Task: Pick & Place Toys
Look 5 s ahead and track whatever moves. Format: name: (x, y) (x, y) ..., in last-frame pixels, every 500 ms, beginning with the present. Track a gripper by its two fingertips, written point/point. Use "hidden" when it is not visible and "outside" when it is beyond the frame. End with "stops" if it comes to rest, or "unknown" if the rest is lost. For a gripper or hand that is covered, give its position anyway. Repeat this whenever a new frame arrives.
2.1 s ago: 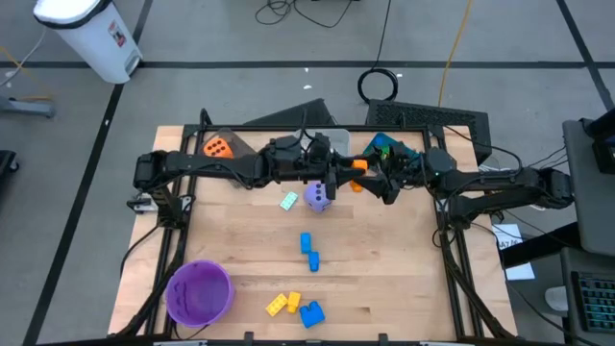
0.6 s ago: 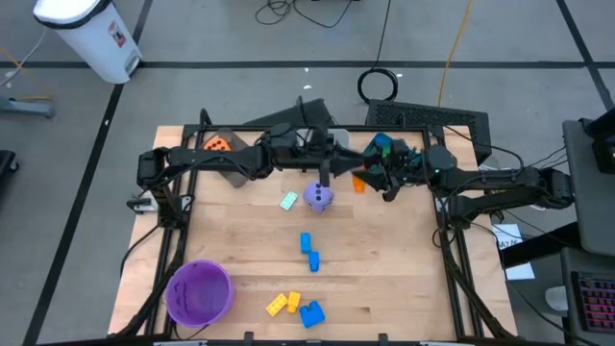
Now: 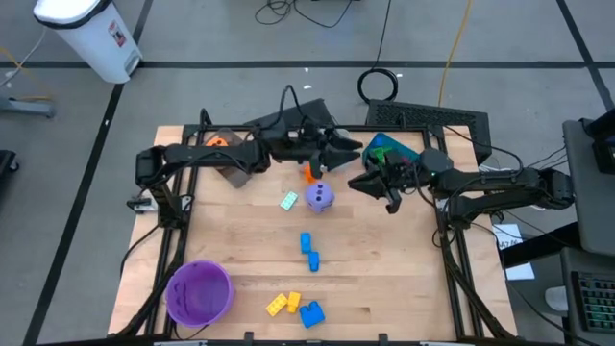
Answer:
orange toy block: (310, 172) (285, 185) (285, 185) (285, 185) (285, 185) (285, 185) (285, 185) (288, 182) (300, 170) (320, 166) (340, 163)
robot's left gripper: (362, 145)/(360, 154) (351, 155)/(349, 168) (297, 177)/(306, 188) (287, 174)/(299, 180) (282, 180)/(295, 186) (281, 176)/(293, 183) (281, 181)/(293, 186) (284, 181)/(291, 184) (302, 165)/(308, 169) (334, 149)/(338, 153) (348, 150)/(351, 154)
robot's right gripper: (350, 184)/(349, 182) (354, 192)/(350, 188) (354, 210)/(346, 200) (354, 212)/(345, 201) (353, 214)/(345, 202) (353, 214)/(345, 203) (353, 215)/(346, 203) (353, 215)/(346, 203) (347, 203)/(343, 190) (348, 173)/(346, 161) (352, 167)/(346, 157)

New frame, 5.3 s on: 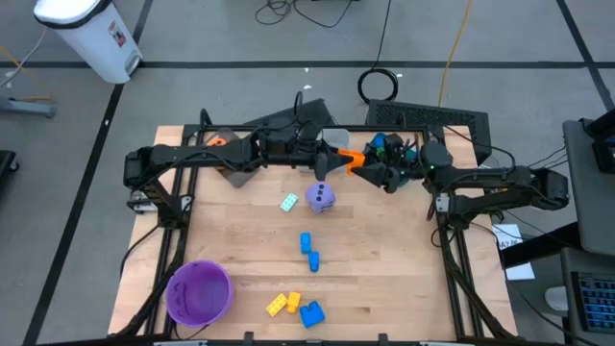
orange toy block: (352, 161) (352, 163) (361, 158) (385, 151) (396, 151) (396, 154) stops
robot's left gripper: (351, 155)/(353, 160) (351, 155)/(354, 162) (342, 124)/(341, 133) (341, 125)/(341, 135) (342, 126)/(341, 135) (344, 133)/(343, 143) (345, 136)/(343, 146) (345, 136)/(343, 146) (345, 136)/(343, 146) (345, 136)/(343, 146) (338, 149)/(336, 157)
robot's right gripper: (352, 168)/(345, 159) (350, 169)/(346, 164) (350, 170)/(349, 166) (388, 155)/(394, 152) (394, 155)/(400, 153) (387, 154)/(401, 148) (374, 134)/(381, 126) (363, 173)/(360, 157) (356, 206)/(352, 186) (360, 224)/(354, 202) (356, 202)/(356, 179)

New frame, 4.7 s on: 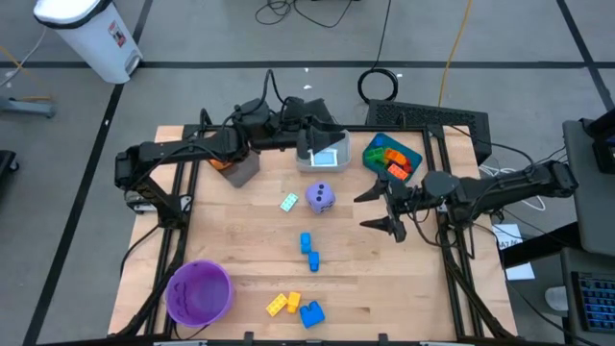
mint green flat brick: (288, 202) (288, 202) hidden hidden hidden hidden hidden hidden (333, 224) (336, 222) (339, 219)
robot's left gripper: (344, 128)/(345, 136) (310, 172)/(319, 185) (289, 185)/(304, 196) (282, 195)/(296, 205) (283, 200)/(297, 210) (287, 205)/(293, 209) (298, 189)/(305, 194) (326, 211)/(327, 215) (331, 222)/(332, 226) (336, 224)/(336, 227) (342, 212)/(341, 215)
robot's right gripper: (360, 223)/(354, 201) (356, 182)/(361, 160) (357, 165)/(363, 148) (355, 176)/(359, 158) (356, 176)/(361, 158) (357, 177)/(361, 159) (356, 186)/(359, 164) (347, 211)/(345, 187) (340, 223)/(335, 199) (339, 222)/(336, 211) (341, 220)/(340, 216)

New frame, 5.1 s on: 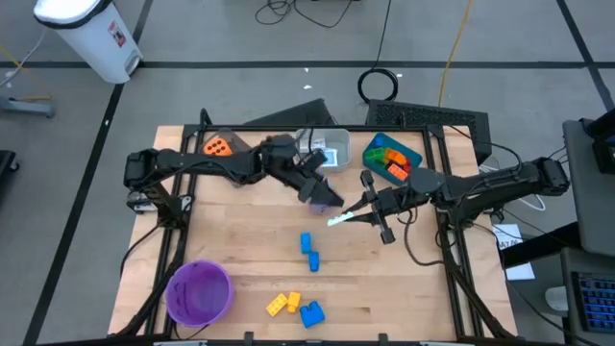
mint green flat brick: (340, 218) (367, 169) (390, 152) (390, 161) (388, 168) stops
robot's left gripper: (343, 205)/(342, 208) (345, 161)/(343, 164) (350, 158)/(347, 163) (348, 172)/(340, 178) (331, 171)/(319, 179) (309, 176)/(304, 188) (304, 183)/(306, 199) (309, 214)/(313, 229) (327, 246)/(329, 261) (330, 267)/(333, 284) (307, 245)/(319, 250)
robot's right gripper: (344, 218)/(343, 215) (365, 174)/(366, 171) (394, 150)/(396, 148) (395, 161)/(396, 160) (387, 172)/(392, 168) (369, 149)/(374, 144) (394, 166)/(383, 154) (375, 261)/(364, 245) (373, 287)/(361, 271) (364, 296)/(354, 282) (359, 289)/(351, 274)

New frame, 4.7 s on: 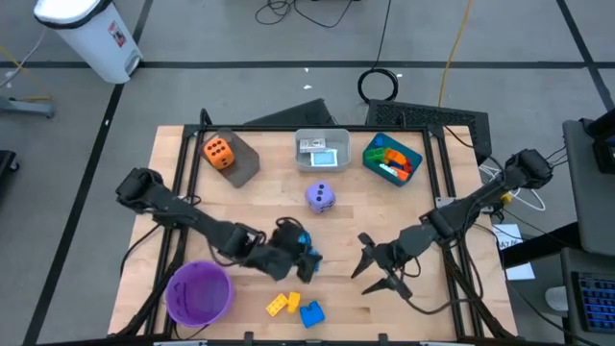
blue toy block: (306, 242) (306, 242) (305, 242) (302, 237) (303, 230) (305, 225) hidden hidden hidden hidden hidden
robot's left gripper: (314, 250)/(324, 260) (303, 244)/(316, 248) (297, 246)/(310, 249) (289, 243)/(303, 245) (298, 243)/(311, 244) (294, 230)/(307, 232) (297, 221)/(309, 227) (303, 213)/(314, 221) (301, 217)/(312, 226) (303, 220)/(309, 226) (306, 227)/(312, 232)
robot's right gripper: (362, 294)/(352, 279) (359, 288)/(351, 274) (359, 288)/(351, 274) (359, 288)/(352, 274) (361, 288)/(353, 274) (361, 287)/(354, 274) (362, 287)/(355, 273) (360, 284)/(353, 271) (356, 278)/(350, 265) (355, 277)/(349, 263) (356, 273)/(350, 259)

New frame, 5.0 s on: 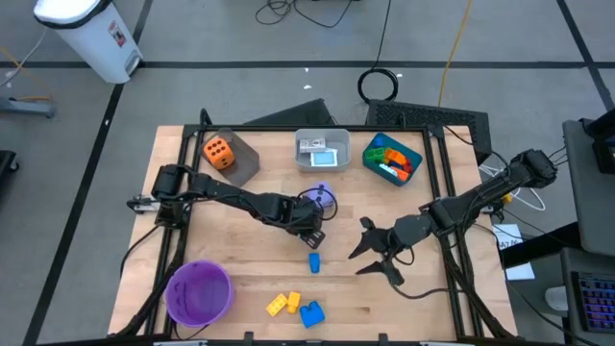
blue toy block: hidden (348, 218) (352, 220) (356, 218) (357, 215) (357, 213) (363, 211) (375, 178) (400, 152) (408, 156) hidden
robot's left gripper: (306, 227)/(312, 232) (334, 217)/(339, 222) (348, 216)/(351, 223) (353, 214)/(355, 221) (353, 207)/(356, 213) (353, 202)/(356, 208) (356, 191)/(359, 200) (357, 171)/(360, 179) (357, 174)/(360, 183) (356, 166)/(360, 175) (356, 167)/(360, 174)
robot's right gripper: (356, 273)/(350, 259) (353, 238)/(348, 224) (349, 213)/(344, 202) (355, 218)/(348, 209) (358, 215)/(351, 210) (357, 215)/(352, 209) (366, 210)/(359, 204) (372, 177)/(370, 171) (397, 146)/(402, 143) (407, 154)/(414, 152) (402, 146)/(412, 143)

